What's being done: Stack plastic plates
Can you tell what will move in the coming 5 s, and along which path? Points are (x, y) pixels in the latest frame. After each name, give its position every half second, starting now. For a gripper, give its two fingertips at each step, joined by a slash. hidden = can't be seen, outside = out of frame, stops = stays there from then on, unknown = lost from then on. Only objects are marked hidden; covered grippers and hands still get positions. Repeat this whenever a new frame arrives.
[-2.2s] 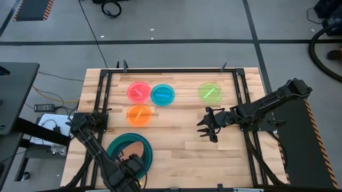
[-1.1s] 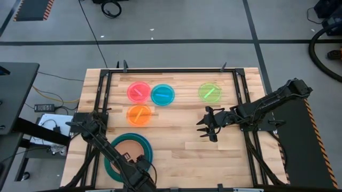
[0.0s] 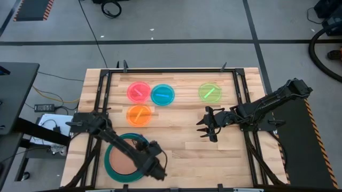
orange plastic plate: (139, 115) (139, 115) (139, 115) (139, 115) (139, 115) (139, 115) (139, 115) (139, 115) (140, 116) (139, 118) (137, 123)
robot's left gripper: (143, 146)/(145, 150) (149, 137)/(150, 142) (149, 131)/(149, 136) (146, 124)/(148, 129) (145, 124)/(147, 128) (143, 121)/(144, 125) (143, 122)/(144, 126) (143, 124)/(143, 125) (143, 126)/(143, 126) stops

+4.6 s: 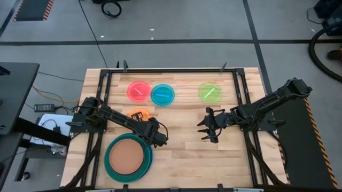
orange plastic plate: (139, 118) (137, 124) (135, 131) (125, 143) (123, 152) (126, 155) stops
robot's left gripper: (142, 127)/(142, 127) (141, 129)/(141, 129) (139, 141)/(139, 141) (126, 157)/(126, 157) (126, 166)/(126, 166) (127, 164)/(127, 164) (127, 162)/(129, 164) (129, 160)/(132, 163) (149, 136)/(152, 139) (155, 117)/(156, 119) (153, 119)/(154, 120)

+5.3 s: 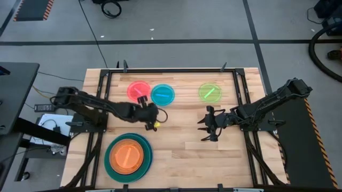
pink plastic plate: (139, 92) (139, 92) (139, 92) (138, 92) (135, 92) (134, 96) (132, 115) (130, 137) (126, 150) (126, 155) (127, 156)
robot's left gripper: (155, 111)/(155, 111) (150, 101)/(151, 103) (145, 98)/(147, 104) (140, 97)/(142, 102) (139, 101)/(139, 101) (135, 105)/(135, 105) (140, 120)/(140, 120) (135, 150)/(135, 150) (131, 165)/(131, 165) (130, 167)/(130, 168) (130, 166)/(132, 169)
robot's right gripper: (198, 128)/(198, 124) (196, 126)/(196, 121) (193, 123)/(194, 118) (190, 120)/(191, 115) (189, 120)/(190, 116) (190, 119)/(191, 114) (191, 124)/(191, 120) (191, 130)/(191, 125) (189, 126)/(189, 121) stops

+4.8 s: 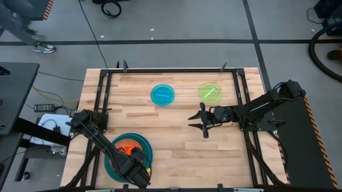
robot's left gripper: (130, 166)/(131, 167) (130, 165)/(134, 169) (146, 133)/(148, 138) (155, 118)/(156, 121) (159, 112)/(160, 115) (161, 108)/(161, 111) (158, 104)/(159, 110) (157, 102)/(157, 107) (158, 103)/(158, 108) (158, 106)/(158, 107) (160, 110)/(160, 110)
robot's right gripper: (188, 124)/(188, 120) (188, 125)/(188, 120) (188, 125)/(188, 120) (189, 127)/(189, 122) (192, 129)/(191, 125) (193, 132)/(193, 127) stops

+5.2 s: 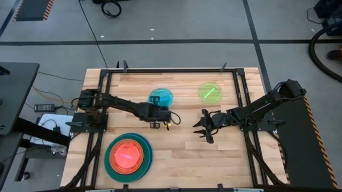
small blue plastic plate: (160, 99) (146, 118) (135, 130) (129, 145) (124, 157) (125, 155) stops
robot's left gripper: (159, 110)/(159, 110) (147, 131)/(147, 131) (136, 145)/(136, 145) (134, 161)/(134, 161) (130, 173)/(131, 174) (127, 168)/(127, 168) (129, 167)/(129, 167) (130, 166)/(130, 167) (131, 166)/(132, 169) (133, 162)/(136, 167) (142, 151)/(143, 157)
robot's right gripper: (194, 132)/(193, 127) (193, 130)/(193, 126) (191, 127)/(191, 122) (189, 126)/(189, 121) stops

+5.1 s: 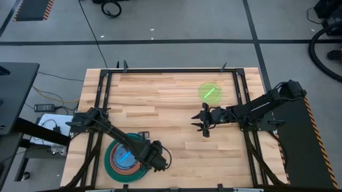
lime green plastic plate: (210, 93) (210, 93) (210, 93) (210, 93) (210, 93) (205, 97) (199, 102) (198, 103) (188, 108) (181, 111) (181, 111)
robot's left gripper: (145, 147)/(145, 153) (158, 130)/(157, 135) (160, 130)/(159, 134) (161, 122)/(160, 127) (160, 115)/(161, 120) (161, 112)/(161, 117) (166, 115)/(166, 121) (170, 113)/(170, 118) (170, 114)/(170, 120) (171, 120)/(170, 125) (175, 118)/(174, 122)
robot's right gripper: (191, 123)/(191, 119) (201, 109)/(203, 105) (206, 105)/(208, 101) (209, 97)/(212, 94) (211, 93)/(214, 90) (206, 98)/(208, 95) (195, 105)/(196, 102) (212, 94)/(215, 91) (203, 104)/(205, 101) (203, 106)/(205, 103) (200, 116)/(202, 113)

